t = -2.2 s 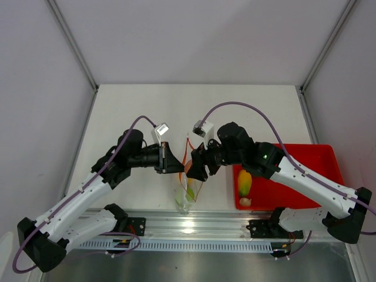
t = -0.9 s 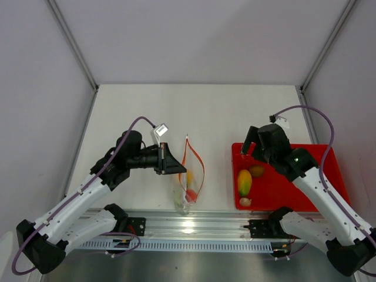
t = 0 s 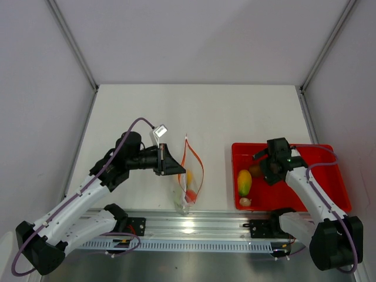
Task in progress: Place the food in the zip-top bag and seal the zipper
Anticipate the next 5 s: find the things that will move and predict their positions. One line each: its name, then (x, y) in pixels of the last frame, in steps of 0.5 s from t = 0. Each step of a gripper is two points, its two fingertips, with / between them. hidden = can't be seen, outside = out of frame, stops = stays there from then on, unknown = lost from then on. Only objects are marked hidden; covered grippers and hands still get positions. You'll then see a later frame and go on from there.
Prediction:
brown kiwi: (257, 171) (257, 171) (258, 167) (256, 148) (227, 156) (196, 172) (192, 175) (193, 186) (191, 180) stops
robot's right gripper: (255, 160)/(264, 177) (254, 162)/(261, 178) (255, 165)/(259, 174) (256, 141)/(262, 149) (219, 151)/(223, 145) (189, 178)/(191, 167) (184, 173)/(188, 163) (183, 175)/(191, 157) (195, 148)/(213, 138) (249, 131)/(265, 146) (246, 161)/(261, 177)

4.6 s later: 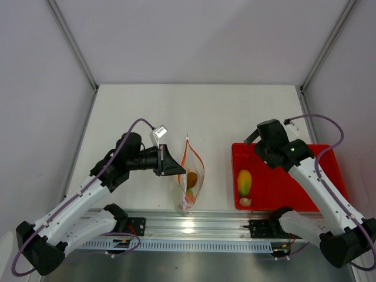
yellow-green mango: (244, 183) (244, 183) (244, 183) (244, 183) (244, 184) (245, 184) (248, 176) (235, 157) (209, 165) (193, 166) (190, 164)
robot's right gripper: (249, 142)/(265, 157) (246, 162)/(261, 179) (242, 171)/(257, 187) (239, 174)/(254, 189) (238, 176)/(252, 190) (239, 177)/(250, 188) (246, 168)/(257, 178) (230, 150)/(240, 151) (206, 171)/(208, 158) (188, 171)/(192, 158) (185, 168)/(190, 156)

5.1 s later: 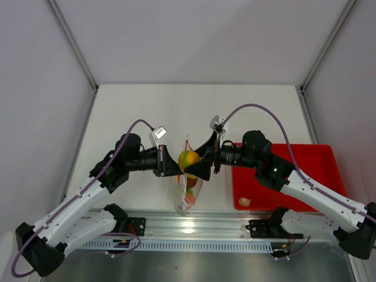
clear zip-top bag with orange zipper: (190, 177) (189, 179) (189, 179) (188, 176) (187, 173) (188, 173) (187, 174) (186, 175) (184, 175) (183, 175) (182, 177)
yellow-green mango: (189, 164) (192, 191) (192, 191) (191, 188) (191, 185) (191, 186) (191, 187) (189, 187) (188, 188) stops
green fruit: (186, 192) (182, 195) (182, 195) (181, 192) stops
robot's left gripper: (185, 172)/(185, 172) (185, 172)/(185, 172) (185, 172)/(185, 172) (182, 169)/(182, 169) (177, 170)/(177, 170) (178, 170)/(178, 170) (177, 172)/(177, 172) (176, 172)/(176, 172) (175, 172)/(175, 172) (172, 173)/(172, 173) (172, 175)/(172, 175)
robot's right gripper: (184, 169)/(191, 155) (184, 168)/(193, 152) (203, 139)/(221, 137) (237, 140)/(256, 148) (260, 152)/(275, 167) (245, 175)/(260, 189) (239, 189)/(253, 201) (239, 192)/(253, 204) (240, 195)/(251, 206) (242, 201)/(249, 208) (243, 201)/(248, 207)

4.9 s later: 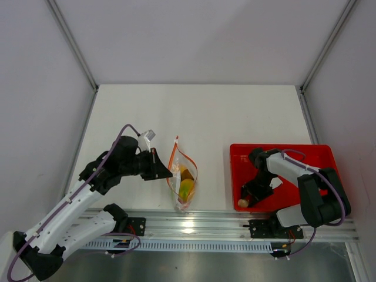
pale garlic bulb: (243, 203) (246, 199) (248, 196) (248, 184) (244, 153) (216, 137) (195, 152) hidden hidden hidden (175, 179)
robot's right gripper: (242, 201)/(248, 208) (246, 196)/(251, 203) (248, 193)/(253, 200) (248, 181)/(253, 188) (243, 150)/(249, 156) (212, 131)/(220, 134) (186, 149)/(194, 147) (180, 162)/(187, 157) (174, 167)/(191, 152) (183, 158)/(193, 150) (182, 161)/(187, 156)

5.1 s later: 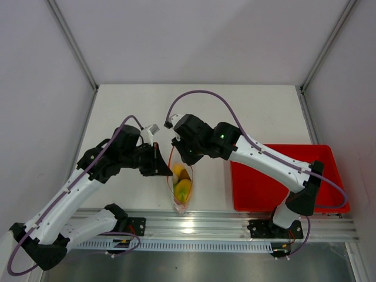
clear zip-top bag with orange zipper: (180, 176) (185, 173) (190, 170) (187, 170) (185, 170) (185, 171) (188, 171) (187, 171) (186, 179) (184, 186) (182, 187)
red peach: (181, 201) (189, 196) (198, 190) (192, 192) (187, 193) (185, 193) (186, 193) (186, 194) (181, 203) (176, 212) (172, 214)
brown kiwi: (184, 176) (191, 171) (197, 165) (192, 168) (194, 168) (195, 168) (195, 168) (195, 168) (196, 179) (197, 188) (195, 190)
yellow-green mango: (183, 190) (187, 187) (191, 185) (187, 183) (183, 181) (182, 180) (185, 180) (185, 181) (182, 189) (179, 196) (177, 198)
pale garlic bulb: (175, 179) (180, 174) (186, 168) hidden hidden hidden hidden hidden hidden hidden hidden
yellow-orange fruit: (179, 170) (184, 166) (190, 161) (189, 162) (193, 161) (195, 161) (194, 162) (193, 163) (198, 173) (202, 182) (200, 183)
green fruit: hidden hidden (201, 178) hidden (193, 183) (194, 183) (195, 183) (194, 184) (194, 194) (192, 204) (188, 206)
robot's left gripper: (172, 173)/(172, 173) (176, 164)/(176, 164) (176, 158)/(186, 160) (179, 159)/(193, 163) (176, 160)/(195, 165) (173, 161)/(191, 164) (182, 164)/(186, 165) (182, 166)/(182, 166) (177, 172)/(177, 172) (177, 180)/(177, 180) (176, 186)/(176, 186)
robot's right gripper: (183, 160)/(185, 159) (189, 159)/(189, 159) (187, 153)/(187, 153) (190, 149)/(190, 149) (188, 148)/(188, 148) (188, 149)/(188, 149) (184, 146)/(192, 150) (198, 139)/(216, 143) (207, 158)/(217, 152) (212, 143)/(216, 135) (207, 149)/(203, 139)

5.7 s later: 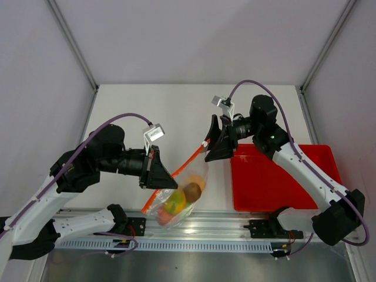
clear zip-top bag with orange zipper: (180, 189) (183, 187) (187, 183) (189, 179) (187, 182) (185, 185) (184, 186) stops
red peach: (166, 216) (171, 212) (175, 203) (179, 194) hidden hidden hidden hidden hidden hidden hidden
brown kiwi: (192, 192) (198, 192) (200, 189) (201, 187) (198, 190) (195, 192) (195, 192) (195, 194) (195, 194) (194, 192) (194, 190)
yellow-green mango: (175, 201) (177, 198) (178, 193) (179, 188) (177, 191) (175, 193) (175, 194) (174, 196) (174, 197) (173, 194) (173, 192)
pale garlic bulb: hidden (189, 183) (193, 179) (196, 176) (193, 179) (191, 181) (191, 182) (191, 183) (190, 184) (190, 181) (190, 179)
yellow-orange fruit: (196, 184) (204, 184) (211, 181) (215, 179) (212, 182) (209, 184) (209, 184) (209, 186) (208, 187) (207, 184) (207, 182)
green fruit: (183, 208) (190, 206) (193, 199) (195, 193) (191, 196) (188, 198) (188, 198) (188, 199) (187, 200) (187, 198) (186, 195)
robot's left gripper: (178, 185)/(178, 185) (178, 184)/(178, 184) (171, 174)/(172, 175) (175, 161)/(186, 166) (192, 166)/(193, 167) (189, 170)/(189, 170) (188, 171)/(188, 171) (188, 173)/(188, 173) (188, 174)/(188, 174) (183, 162)/(190, 166) (183, 156)/(187, 158)
robot's right gripper: (204, 159)/(199, 151) (200, 159)/(200, 158) (198, 158)/(198, 158) (195, 166)/(195, 166) (197, 168)/(197, 168) (203, 169)/(201, 166) (200, 168)/(199, 165) (195, 166)/(195, 165) (193, 166)/(193, 166) (191, 165)/(191, 165) (189, 167)/(189, 167)

